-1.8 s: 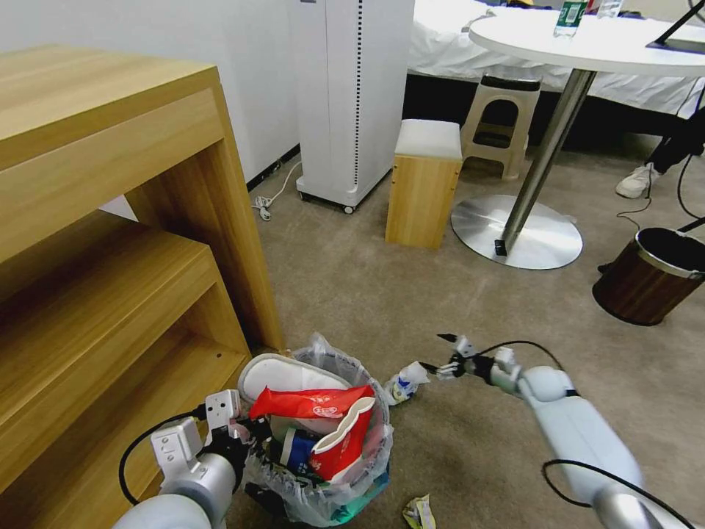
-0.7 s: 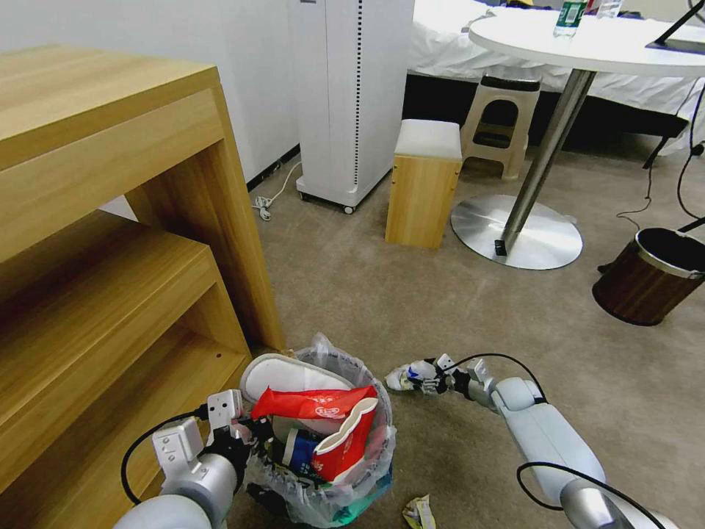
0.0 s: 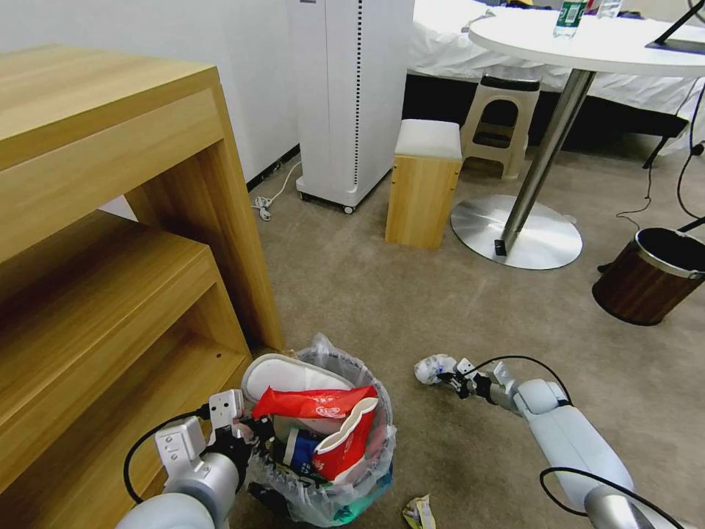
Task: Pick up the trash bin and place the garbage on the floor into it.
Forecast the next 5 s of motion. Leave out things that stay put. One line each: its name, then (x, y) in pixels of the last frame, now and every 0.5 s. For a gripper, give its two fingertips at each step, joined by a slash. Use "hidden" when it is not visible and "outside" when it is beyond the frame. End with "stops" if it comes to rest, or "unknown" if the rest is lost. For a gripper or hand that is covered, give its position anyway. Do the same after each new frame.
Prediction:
crumpled white plastic wrapper: (435, 369) (439, 342) (399, 365) (359, 389) (328, 408) (331, 408) (338, 406) (344, 404) (342, 399) (340, 394) (338, 393)
robot's right gripper: (441, 376)/(441, 377) (442, 352)/(442, 352) (383, 320)/(383, 320) (330, 394)/(330, 394) (333, 419)/(333, 419) (345, 401)/(355, 433) (362, 380)/(385, 444) (372, 376)/(395, 446) (394, 442)/(415, 503) (401, 466)/(420, 522) (419, 473)/(439, 527)

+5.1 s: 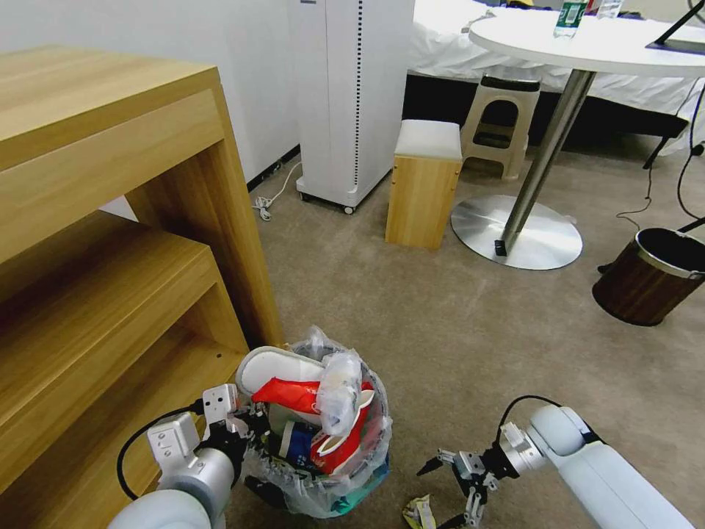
yellow snack wrapper: (420, 517) (420, 517) (420, 520) (420, 522) (419, 522) (417, 520) (415, 518) (408, 500) (392, 479) (368, 459) (335, 401)
robot's right gripper: (423, 477)/outside (421, 496)/outside (427, 504)/outside (421, 496)/outside (425, 501)/(435, 528) (419, 500)/(424, 514) (428, 503)/(428, 503) (426, 492)/(426, 492) (411, 439)/(411, 439) (388, 439)/(388, 439) (365, 390)/(365, 390)

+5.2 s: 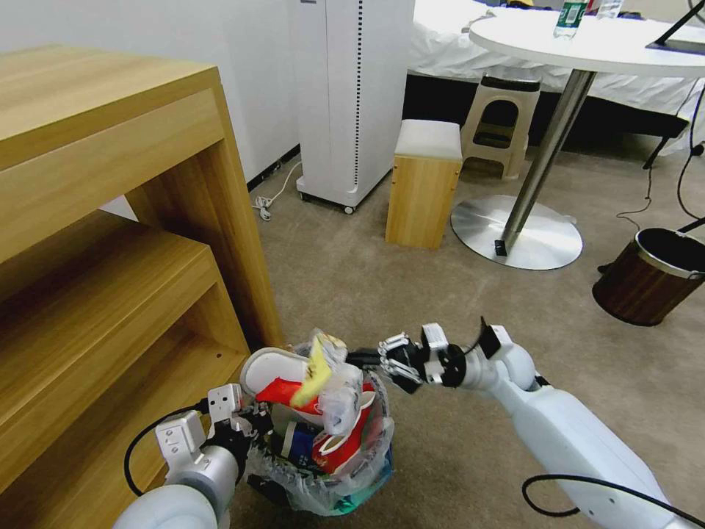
trash bin with plastic liner: (318, 428) (318, 428) (307, 421) (298, 417) (295, 421) (292, 425) stops
crumpled white plastic wrapper: (340, 393) (339, 395) (326, 387) (314, 381) (308, 385) (303, 390) stops
yellow snack wrapper: (319, 368) (310, 403) (289, 419) (271, 432) (268, 435) (264, 438) stops
robot's left gripper: (268, 397)/(269, 397) (267, 396)/(267, 396) (260, 394)/(261, 394) (248, 395)/(248, 394) (251, 407)/(251, 407) (226, 404)/(245, 395) (191, 403)/(242, 385) (167, 341)/(232, 334) (182, 342)/(245, 344) stops
robot's right gripper: (342, 359)/(342, 359) (329, 352)/(332, 371) (364, 265)/(350, 302) (467, 217)/(423, 240) (522, 212)/(467, 230) (530, 220)/(475, 232) (564, 247)/(505, 251) (669, 313)/(594, 302) (668, 335)/(592, 322) stops

